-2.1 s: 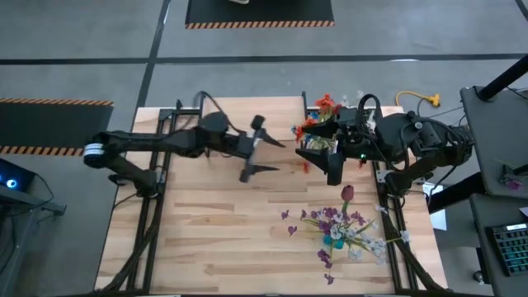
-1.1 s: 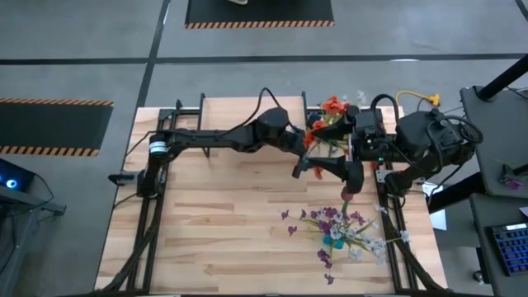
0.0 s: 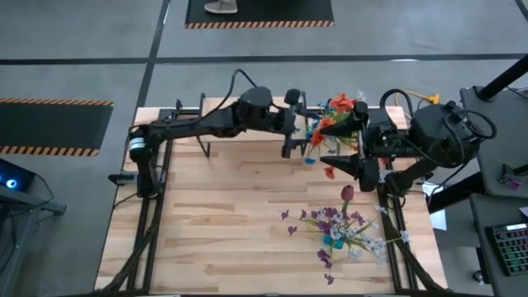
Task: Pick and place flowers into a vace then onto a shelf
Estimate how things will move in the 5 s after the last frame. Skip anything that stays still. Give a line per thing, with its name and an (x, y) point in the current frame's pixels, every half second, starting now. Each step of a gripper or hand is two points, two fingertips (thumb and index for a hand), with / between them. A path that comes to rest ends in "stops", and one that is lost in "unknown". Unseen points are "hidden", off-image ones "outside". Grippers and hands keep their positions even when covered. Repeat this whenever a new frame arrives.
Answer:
orange flower bunch: (335, 130) (334, 130) (334, 130) (333, 131) (334, 129) (334, 129) (336, 125) (339, 116) (322, 95) (298, 79) (254, 88)
robot's left gripper: (323, 120)/(320, 140) (328, 117)/(327, 137) (340, 126)/(338, 141) (338, 130)/(337, 133) (335, 133)/(333, 141) (337, 129)/(333, 141) (339, 128)/(339, 128) (328, 115)/(328, 115) (313, 105)/(313, 105) (291, 105)/(291, 105) (244, 98)/(244, 98)
robot's right gripper: (320, 158)/(319, 133) (320, 158)/(319, 132) (320, 158)/(319, 133) (321, 158)/(320, 132) (321, 158)/(320, 133) (321, 159)/(320, 133) (320, 159)/(319, 134) (347, 136)/(343, 107) (352, 136)/(351, 105) (334, 138)/(338, 109) (327, 124)/(336, 97)

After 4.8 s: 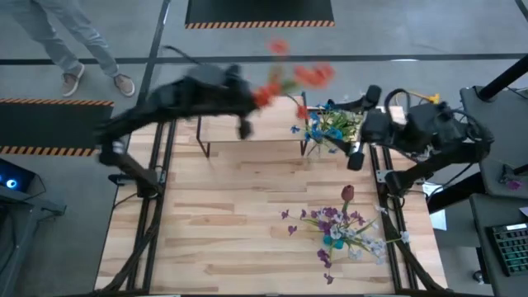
orange flower bunch: (289, 79) (203, 102) (206, 111) (219, 114) (231, 113) (240, 115) (243, 116) (254, 108) (292, 98) (322, 109) (334, 123)
human hand: outside outside outside (87, 11)/(86, 18) (142, 22)/(140, 29) outside outside outside outside outside outside
robot's left gripper: (272, 100)/(272, 100) (228, 108)/(228, 108) (227, 119)/(227, 119) (247, 124)/(247, 124) (253, 127)/(253, 127) (268, 130)/(268, 130) (268, 131)/(268, 131) (267, 130)/(267, 134) (247, 117)/(247, 126) (224, 123)/(225, 131) (219, 124)/(220, 132)
robot's right gripper: (322, 135)/(329, 108) (305, 112)/(318, 90) (276, 135)/(281, 111) (263, 137)/(265, 113) (257, 140)/(258, 116) (258, 138)/(259, 115) (258, 131)/(259, 118) (259, 124)/(259, 123) (290, 114)/(290, 113) (318, 130)/(318, 129) (326, 140)/(326, 140)

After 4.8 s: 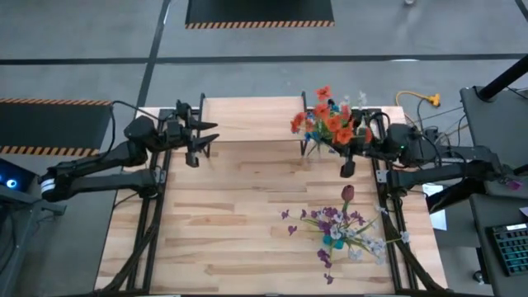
orange flower bunch: (331, 123) (338, 122) (346, 121) (352, 120) (355, 120) (356, 118) (349, 118) (342, 120) (336, 123) (332, 125) (333, 127)
robot's right gripper: (320, 138)/(321, 137) (331, 146)/(331, 146) (344, 143)/(344, 143) (344, 133)/(345, 133) (343, 132)/(344, 132) (339, 129)/(339, 128) (335, 127)/(335, 127) (330, 129)/(330, 128) (321, 136)/(322, 136) (320, 139)/(324, 134) (322, 143)/(331, 132)

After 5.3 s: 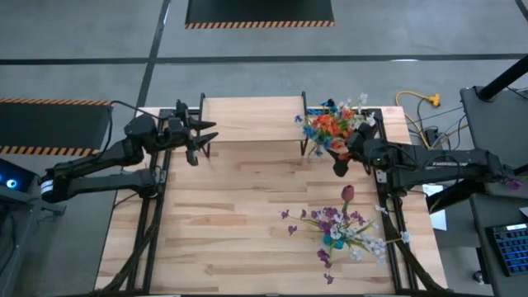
robot's right gripper: (325, 147)/(334, 134) (339, 152)/(347, 138) (351, 158)/(353, 145) (352, 165)/(352, 152) (340, 168)/(341, 156) (328, 168)/(332, 158) (323, 165)/(331, 153) (319, 161)/(328, 148) (316, 155)/(328, 141) (313, 151)/(325, 138) (312, 146)/(324, 135)

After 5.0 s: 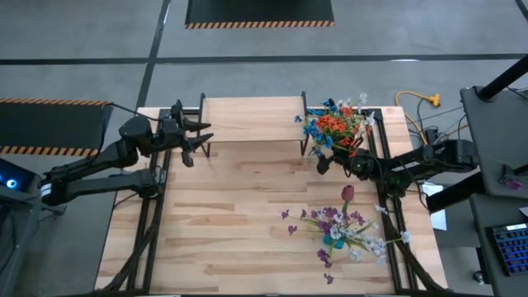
orange flower bunch: (335, 129) (338, 128) (341, 127) (343, 124) (343, 118) (342, 115) (329, 109) (301, 99) (274, 88) (256, 82) (253, 81)
glass vase with blue and white flowers: (326, 134) (328, 133) (330, 132) (331, 130) (329, 126) (327, 122) (313, 115) (288, 106) (262, 98) (246, 93) (244, 93)
robot's left gripper: (211, 124)/(213, 132) (212, 125)/(213, 132) (209, 123)/(211, 131) (206, 122)/(208, 130) (205, 123)/(207, 131) (204, 123)/(206, 130) (204, 123)/(206, 130) (204, 123)/(206, 131) (204, 124)/(206, 132) (197, 124)/(200, 132) (199, 125)/(201, 132)
robot's right gripper: (312, 146)/(324, 135) (314, 144)/(321, 137) (315, 142)/(321, 136) (316, 142)/(321, 135) (317, 138)/(323, 131) (316, 139)/(320, 131) (300, 130)/(304, 120) (276, 118)/(280, 108) (248, 114)/(251, 105) (237, 114)/(239, 105) (235, 113)/(238, 105)

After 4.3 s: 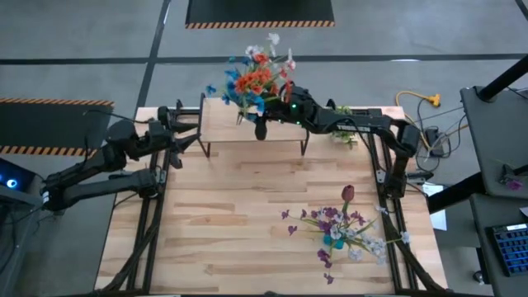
robot's right gripper: (240, 112)/(243, 103) (235, 113)/(238, 105) (236, 115)/(239, 105) (237, 117)/(241, 104) (254, 118)/(259, 102) (300, 136)/(302, 119) (347, 179)/(340, 158) (365, 224)/(352, 204) (391, 250)/(376, 228) (395, 261)/(383, 238) (419, 272)/(416, 250)

